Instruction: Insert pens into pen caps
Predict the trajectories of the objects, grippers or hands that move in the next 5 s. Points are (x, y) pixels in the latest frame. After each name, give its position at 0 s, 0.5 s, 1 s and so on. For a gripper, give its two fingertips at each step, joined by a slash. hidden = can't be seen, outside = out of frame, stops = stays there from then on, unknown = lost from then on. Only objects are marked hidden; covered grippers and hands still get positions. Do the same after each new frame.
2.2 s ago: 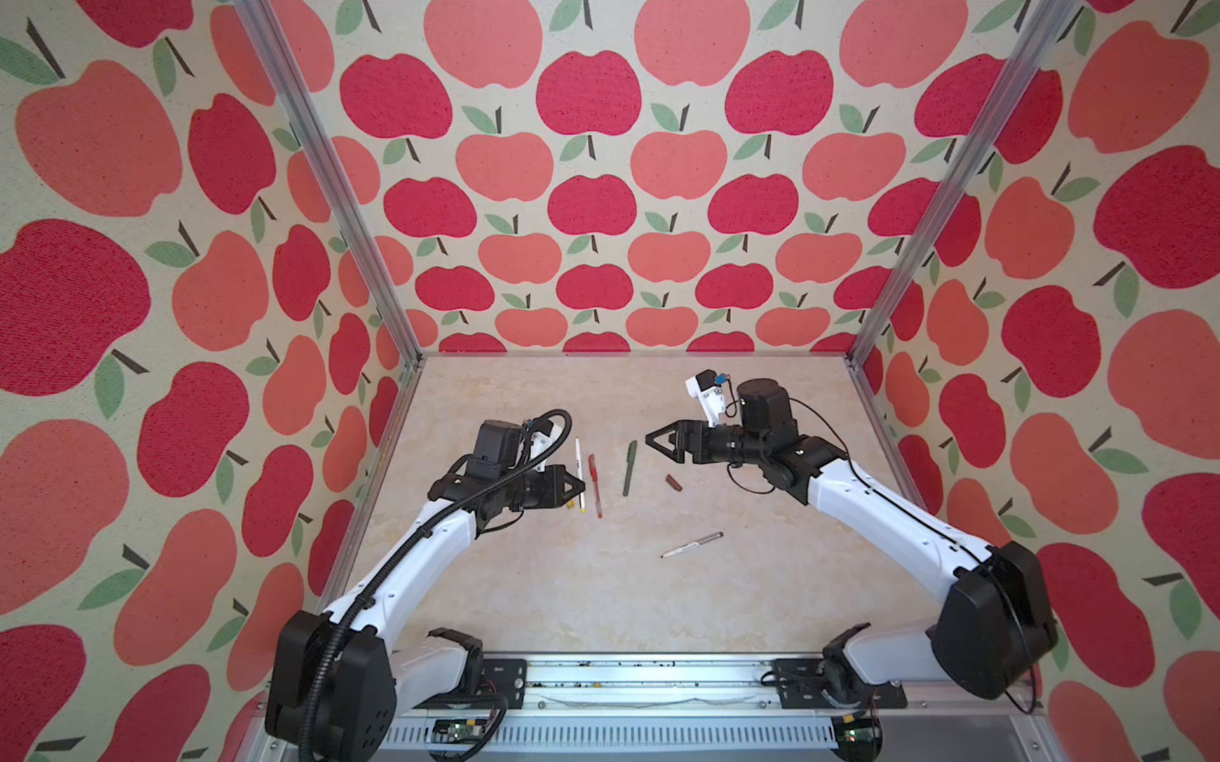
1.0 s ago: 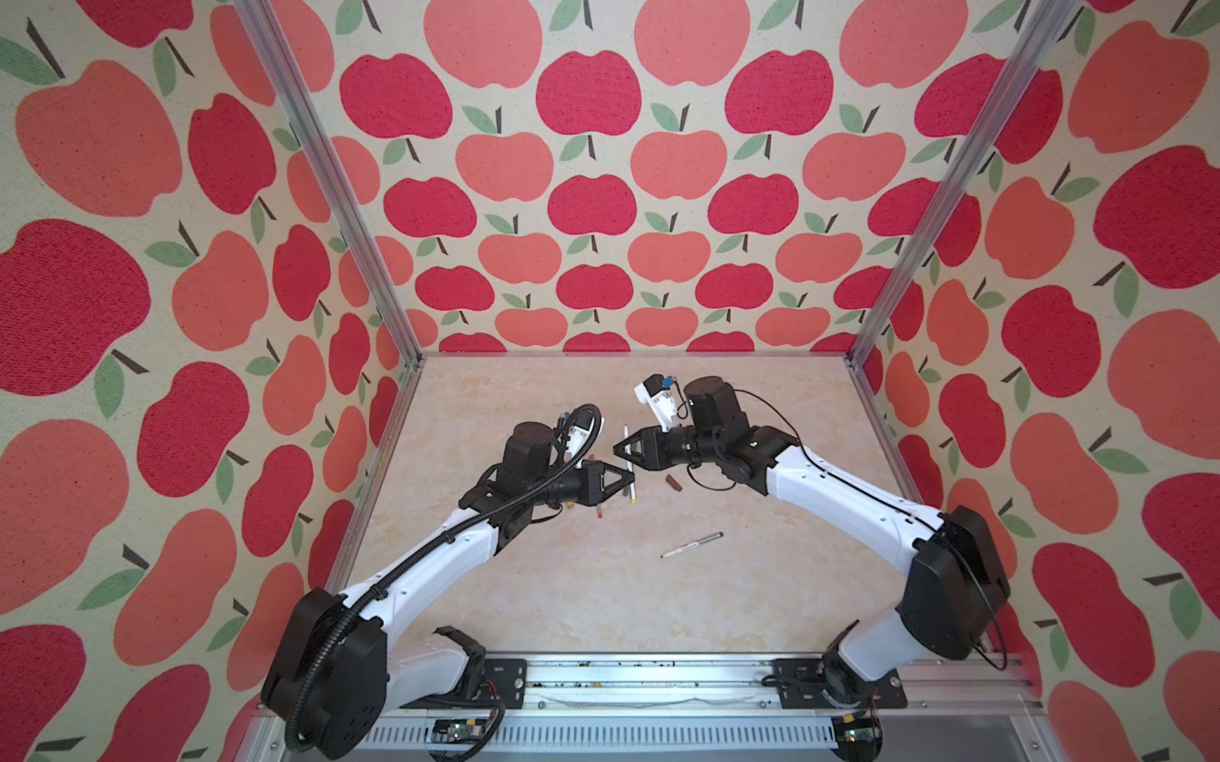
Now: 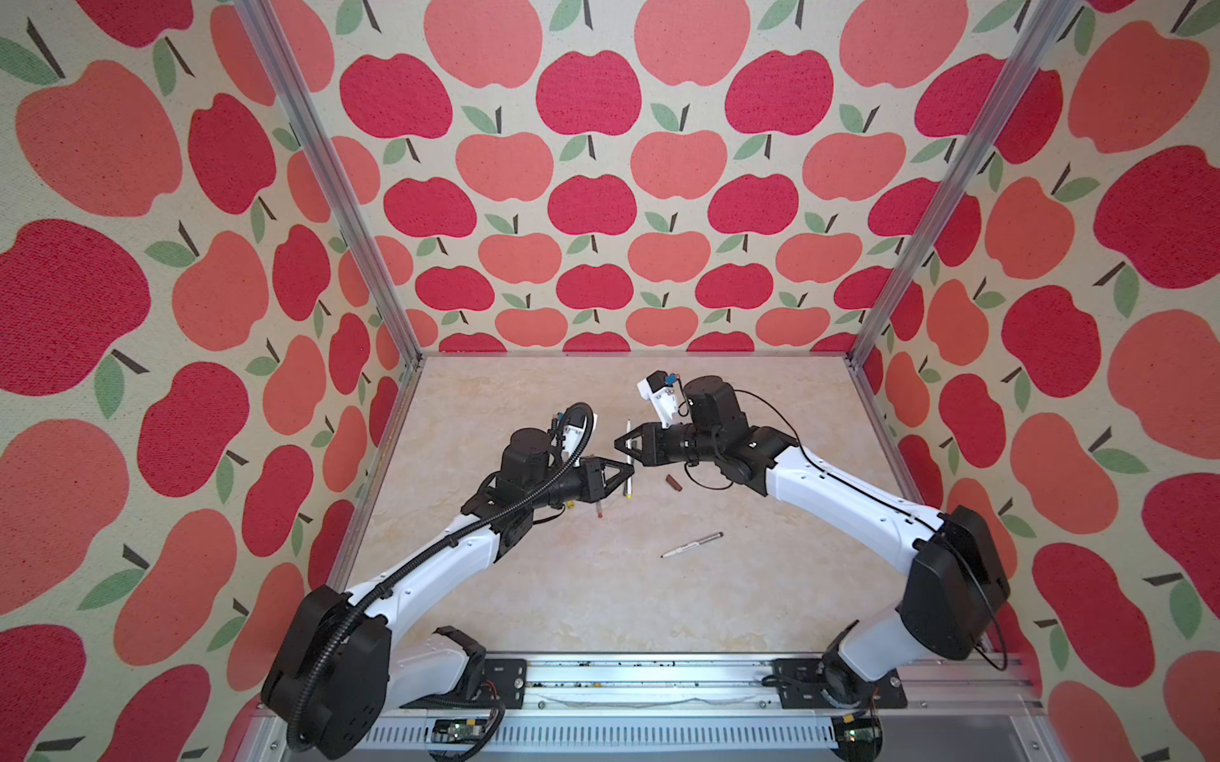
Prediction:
white pen with yellow end: (629, 459) (622, 459) (573, 456) (494, 459) (492, 474) (497, 478) (505, 480) (527, 482) (561, 485) (566, 480) (561, 474)
yellow pen cap: (568, 499) (568, 499) (568, 499) (568, 499) hidden hidden hidden hidden hidden hidden (652, 530)
robot's left gripper: (628, 469)/(632, 469) (626, 468)/(628, 468) (570, 460)/(574, 460) (494, 471)/(499, 471) (495, 485)/(499, 485) (499, 490)/(504, 490) (504, 491)/(508, 491) (529, 493)/(533, 493) (563, 496)/(567, 497) (565, 491)/(569, 491) (560, 484)/(564, 485)
robot's right gripper: (616, 443)/(619, 442) (610, 440)/(626, 438) (638, 415)/(657, 412) (582, 468)/(602, 460) (558, 498)/(575, 487) (561, 497)/(570, 490) (570, 508)/(574, 505) (607, 538)/(609, 535) (645, 531)/(648, 529) (640, 519)/(653, 509) (623, 529)/(646, 520)

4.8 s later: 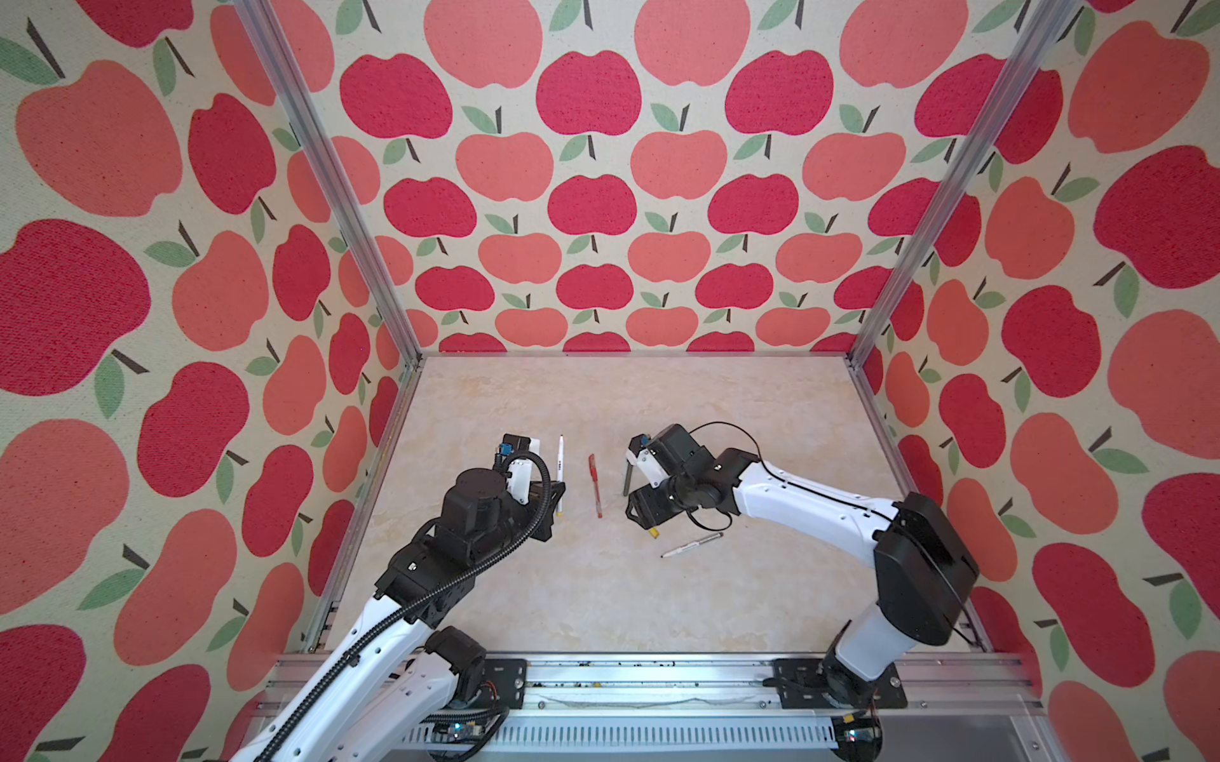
white pen with yellow end: (560, 474) (562, 474) (562, 472) (564, 472) (563, 471) (564, 475) (569, 484) (573, 483) (575, 482) (591, 482) (610, 482)
yellow pen cap: (652, 530) hidden hidden hidden (656, 518) (656, 518) hidden hidden (660, 522) (664, 488) (669, 446)
robot's left gripper: (559, 485)/(562, 486) (561, 484)/(565, 485) (562, 483)/(565, 484) (563, 483)/(567, 484) (561, 482)/(565, 483) (562, 485)/(565, 486) (569, 495)/(572, 496) (572, 493)/(575, 495) (574, 491)/(578, 493) (581, 488)/(584, 489) (607, 487)/(611, 488)
robot's right gripper: (628, 511)/(652, 499) (622, 544)/(645, 538) (625, 539)/(648, 537) (635, 524)/(656, 521) (651, 497)/(669, 475) (652, 498)/(677, 506) (645, 510)/(665, 523) (651, 512)/(663, 521) (654, 515)/(658, 518) (662, 509)/(666, 512) (683, 450)/(685, 452)

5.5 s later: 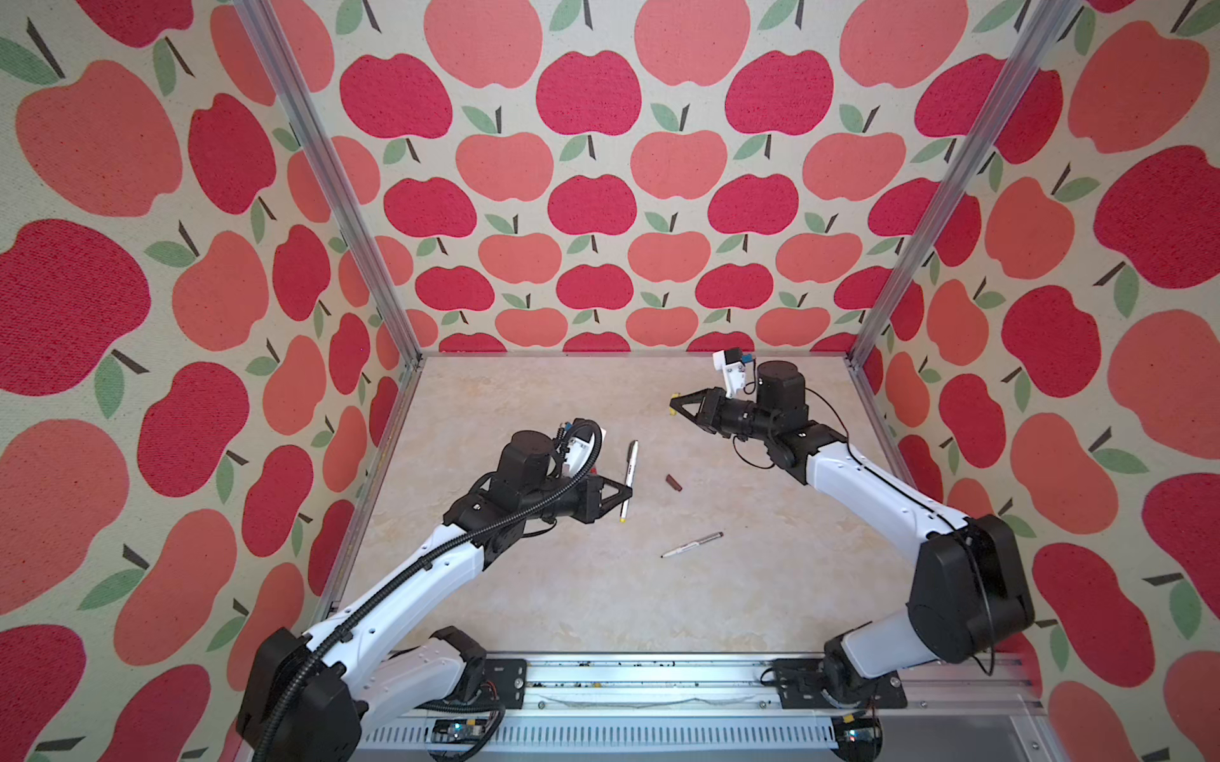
yellow pen cap: (675, 404) (653, 401) (645, 411) stops
robot's right gripper: (673, 401)/(676, 402) (652, 400)/(654, 401) (642, 412)/(644, 412) stops

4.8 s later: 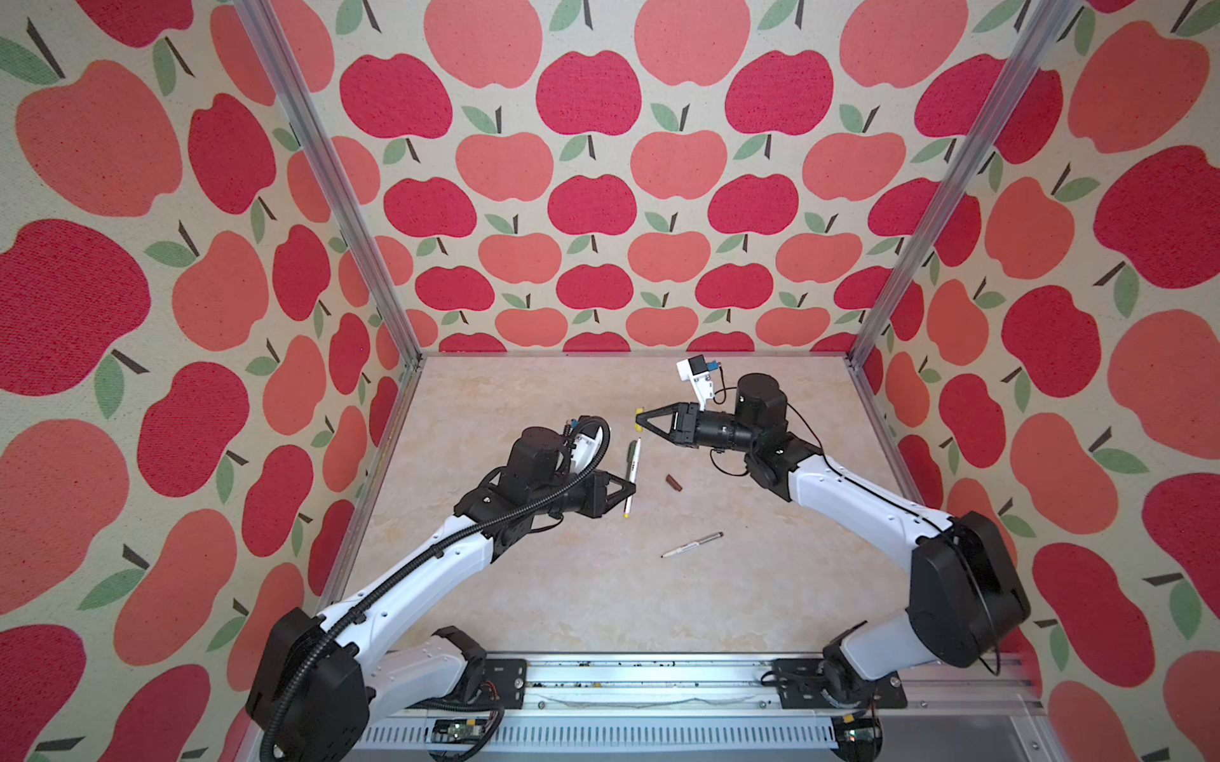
yellow pen cap: (639, 417) (639, 419) (639, 419) (639, 421) (636, 426) (633, 431) (629, 436) (625, 437) stops
robot's right gripper: (638, 419)/(640, 419) (638, 421)/(639, 421) (638, 421)/(639, 422) (638, 423)/(639, 423) (635, 426)/(636, 426) (634, 429)/(635, 430) (628, 435)/(629, 435) (623, 438)/(624, 438) (619, 445)/(621, 445) stops

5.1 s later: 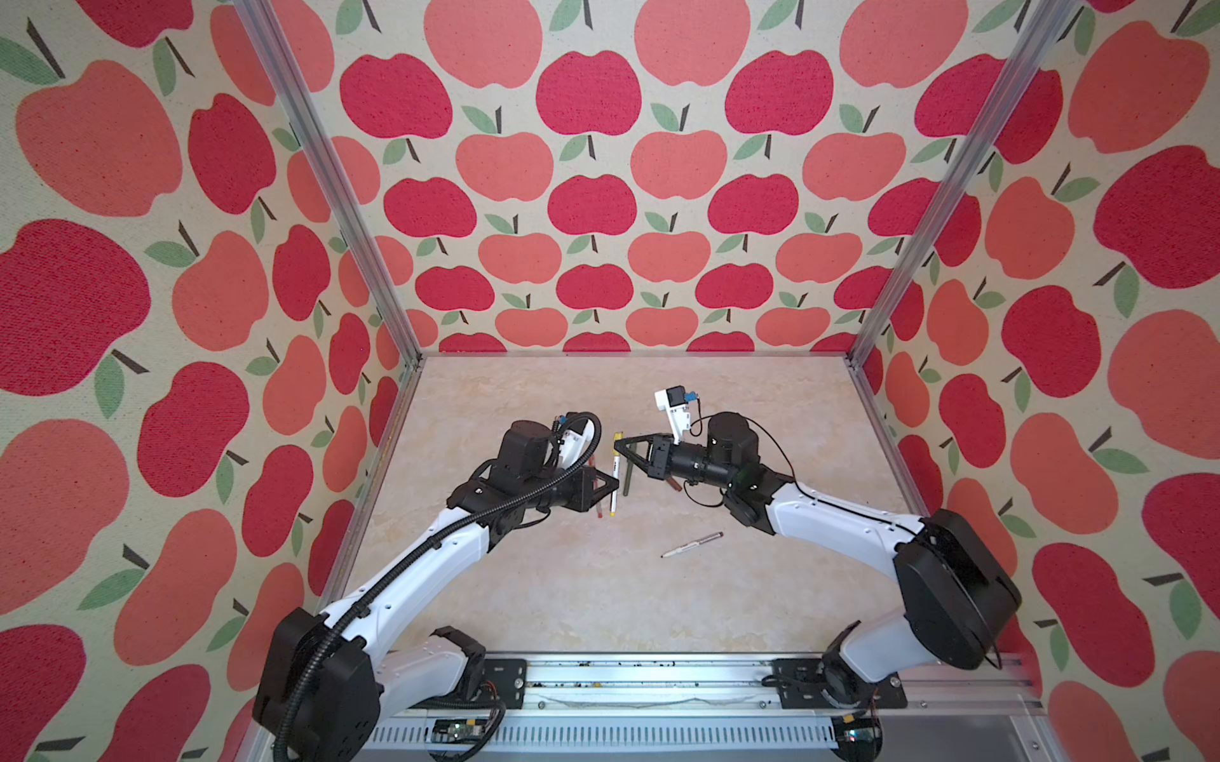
white pen with yellow end: (616, 478) (616, 473) (610, 465) (596, 450) (581, 464) (567, 499) (566, 531) stops
yellow pen cap: (618, 444) (616, 439) (609, 431) (592, 417) (575, 433) (562, 461) hidden hidden hidden (562, 512) (562, 512)
robot's left gripper: (613, 479)/(615, 480) (613, 474)/(616, 475) (611, 456)/(613, 457) (599, 440)/(602, 442) (585, 467)/(588, 469) (564, 511)/(567, 511) (566, 536)/(569, 535) (569, 544)/(572, 543) (560, 541)/(575, 534) (550, 475)/(580, 472) (526, 475)/(559, 474)
robot's right gripper: (616, 448)/(617, 447) (613, 443)/(615, 443) (611, 453)/(617, 451) (633, 453)/(640, 450) (659, 444)/(670, 436) (679, 452)/(699, 451) (685, 462)/(705, 461) (687, 463)/(706, 462) (687, 463)/(706, 461) (669, 544)/(694, 518) (678, 566)/(687, 529)

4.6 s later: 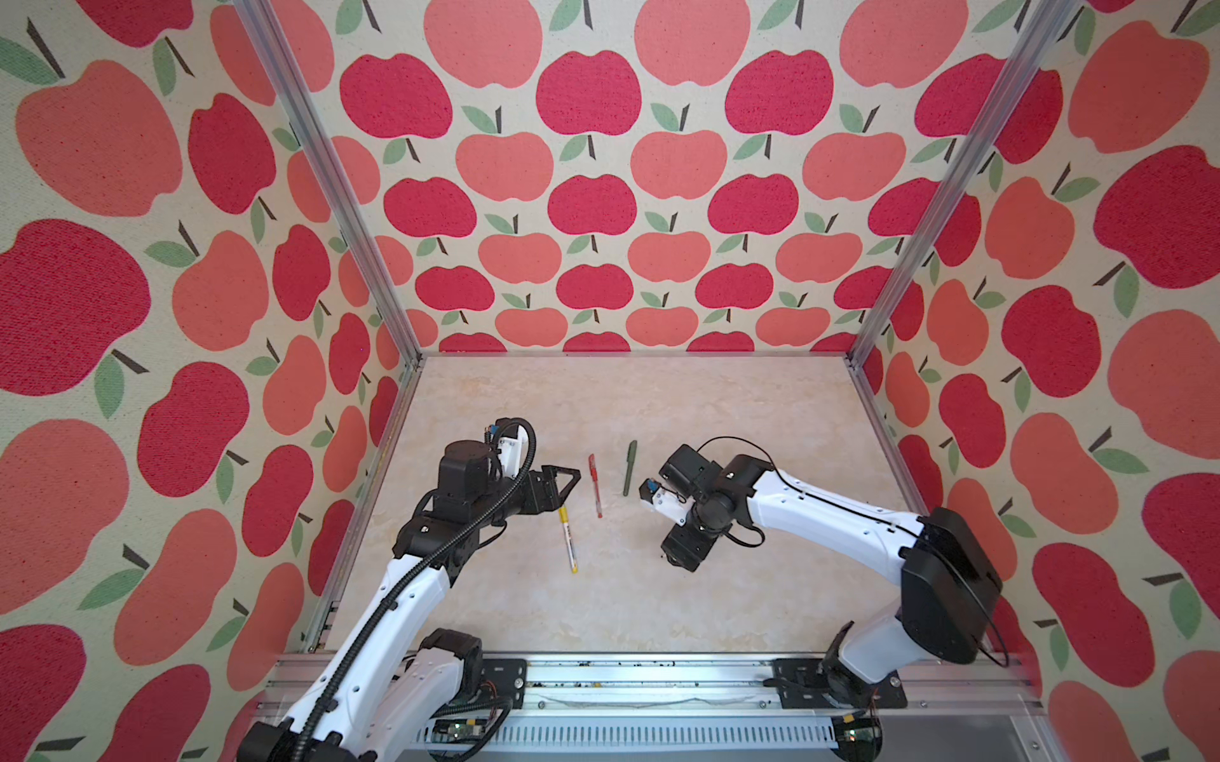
white pen with brown end: (692, 545) (692, 545) (692, 546) (692, 546) (690, 547) (691, 550) (675, 493) (653, 446) (648, 459) stops
robot's left gripper: (549, 477)/(579, 475) (525, 476)/(558, 474) (525, 477)/(558, 474) (526, 478)/(558, 474) (526, 478)/(558, 474) (527, 479)/(557, 474) (541, 471)/(567, 472) (602, 479)/(622, 495) (623, 464)/(638, 479) (640, 466)/(649, 476) (646, 471)/(648, 473)
robot's right gripper: (670, 558)/(691, 528) (681, 564)/(690, 529) (688, 561)/(695, 532) (687, 555)/(693, 537) (684, 550)/(688, 539) (677, 547)/(679, 544) (667, 476)/(669, 474) (652, 434)/(654, 434) (647, 450)/(647, 449) stops

